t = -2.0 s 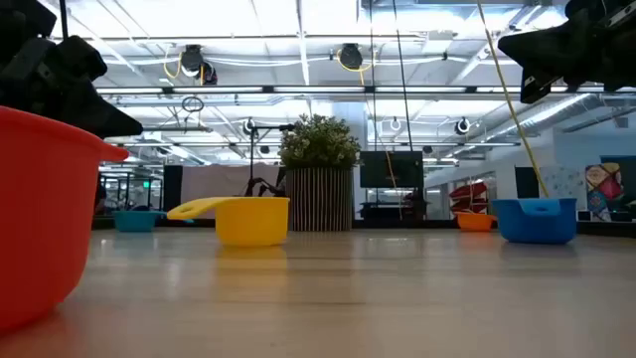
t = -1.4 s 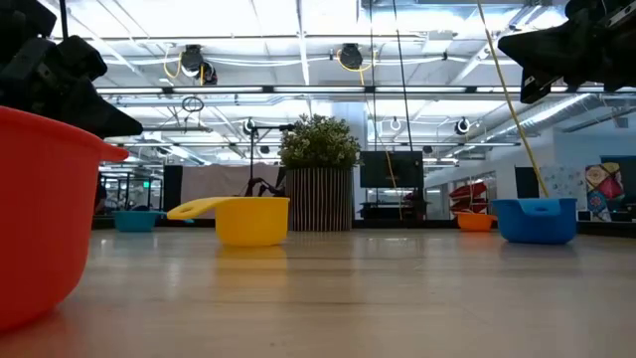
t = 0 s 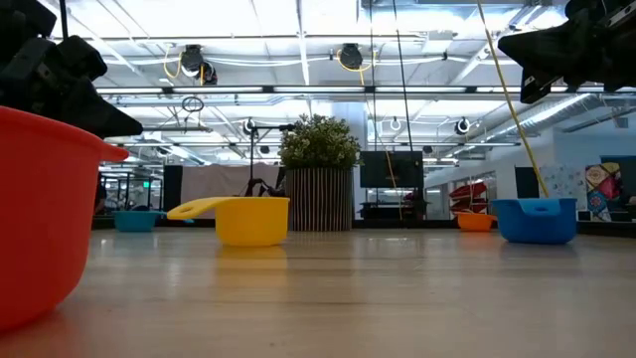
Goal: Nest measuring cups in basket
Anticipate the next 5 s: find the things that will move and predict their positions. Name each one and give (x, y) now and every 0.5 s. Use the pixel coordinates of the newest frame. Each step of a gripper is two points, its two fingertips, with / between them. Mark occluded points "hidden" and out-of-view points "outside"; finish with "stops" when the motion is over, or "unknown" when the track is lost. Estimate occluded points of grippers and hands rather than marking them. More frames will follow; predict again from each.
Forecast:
robot's left gripper: (141, 132)/(139, 130) (141, 132)/(139, 130) (141, 132)/(139, 130) (141, 132)/(139, 130) (141, 132)/(140, 129) (154, 84)/(152, 81) (154, 39)/(152, 34) outside outside outside outside
robot's right gripper: (502, 53)/(502, 53) (502, 53)/(502, 53) (502, 53)/(502, 53) (502, 53)/(502, 53) (502, 53)/(502, 53) (504, 35)/(504, 35) outside outside outside outside outside

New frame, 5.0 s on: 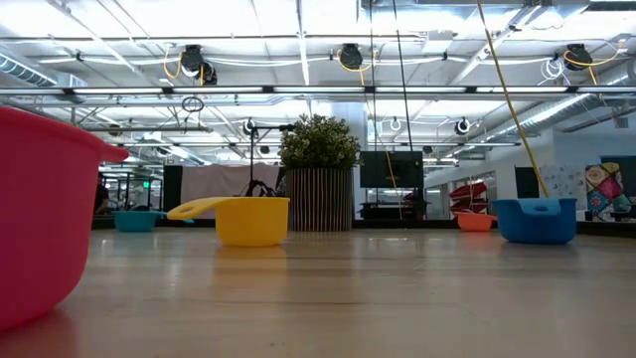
red measuring cup: (36, 211) (36, 211) (36, 211) (36, 211) (36, 211) (36, 211) (36, 211) (41, 211) (54, 203) (64, 201) (142, 205)
robot's right gripper: outside outside outside outside outside/(39, 55) outside/(66, 66) (53, 121)/(105, 144) (71, 137)/(118, 156) (115, 174)/(152, 183) (128, 182)/(160, 186) (105, 170)/(136, 180)

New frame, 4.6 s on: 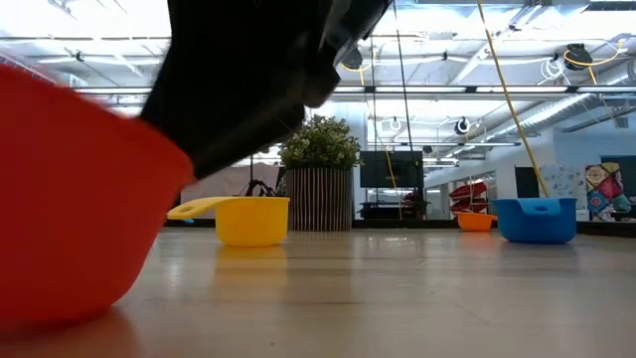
red measuring cup: (66, 201) (161, 206) (256, 211) (319, 213) (334, 212) (337, 212) (349, 216) stops
robot's right gripper: (106, 171)/(142, 182) (133, 189)/(149, 192) (261, 193)/(261, 193) (321, 189)/(321, 189) (337, 195)/(337, 195) (340, 201)/(338, 198) (347, 204)/(344, 194) (376, 126)/(375, 120) (487, 155)/(500, 156) (519, 173)/(523, 173) (601, 170)/(576, 171)

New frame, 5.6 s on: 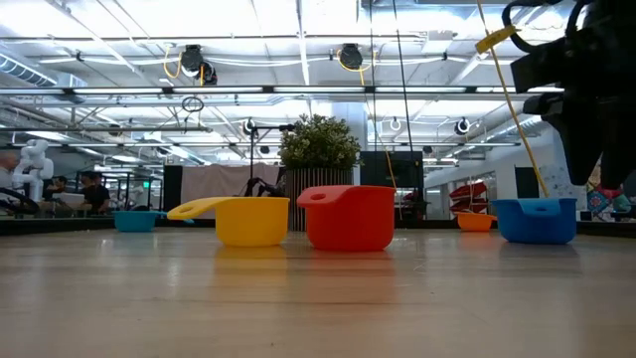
blue measuring cup: (536, 220) (536, 220) (536, 220) (491, 184) (434, 138) (380, 137) (347, 145) (345, 148) (346, 208) stops
robot's left gripper: outside outside outside outside outside outside outside outside outside outside (128, 63)/(124, 59)
robot's right gripper: (605, 186)/(578, 182) (580, 188)/(557, 183) (583, 212)/(561, 205) (556, 214)/(555, 213) (450, 127)/(450, 127) (367, 127)/(367, 127) (361, 135)/(361, 135) (366, 137)/(360, 136) (368, 138)/(351, 135) (285, 155)/(279, 150) (279, 113)/(277, 110)

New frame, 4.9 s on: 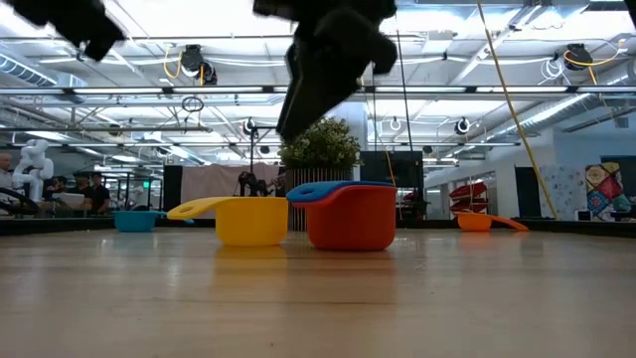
yellow measuring cup: (243, 219) (243, 219) (243, 219) (243, 219) (244, 217) (245, 212) (261, 211) (279, 218) stops
robot's left gripper: (123, 48)/(119, 44) (177, 121)/(175, 119) (221, 130)/(217, 131) (215, 170)/(207, 173) (235, 161)/(200, 175) (235, 173)/(204, 187) (234, 201)/(203, 216) (245, 188)/(217, 203) (268, 178)/(243, 195) (273, 184)/(248, 199) (275, 197)/(249, 212)
robot's right gripper: (281, 133)/(279, 129) (328, 94)/(327, 91) (397, 57)/(394, 60) (458, 77)/(449, 77) (496, 97)/(487, 97) (482, 76)/(475, 81) (480, 75)/(473, 80) (480, 74)/(472, 79) stops

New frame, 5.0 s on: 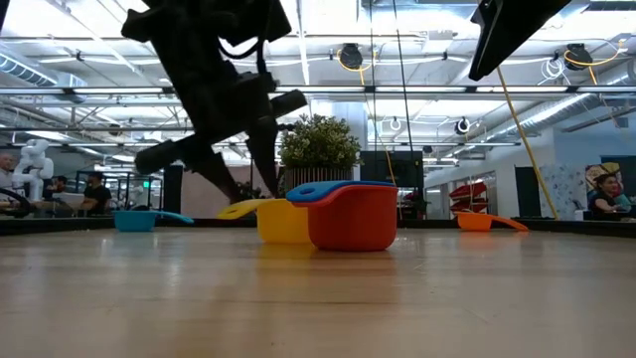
blue measuring cup: (346, 208) (346, 208) (346, 208) (346, 208) (346, 208) (344, 208) (338, 208) (333, 209) stops
yellow measuring cup: (282, 219) (284, 216) (268, 217) (275, 186) (306, 124) (323, 112) (331, 152) (339, 191) (339, 195) stops
robot's left gripper: (275, 197)/(249, 212) (265, 205)/(260, 208) (247, 208)/(245, 209) (249, 176)/(248, 176) (281, 102)/(280, 102) (296, 101)/(295, 102) (307, 158)/(305, 160) (312, 158)/(299, 165) (321, 111)/(306, 121) outside outside
robot's right gripper: (475, 71)/(469, 77) (474, 71)/(469, 77) (474, 71)/(469, 77) (490, 86)/(486, 87) (489, 86)/(486, 88) (482, 83)/(480, 85) (477, 81)/(476, 84) (477, 81)/(476, 84) (518, 82)/(503, 91) (633, 105)/(589, 124) outside/(587, 60)

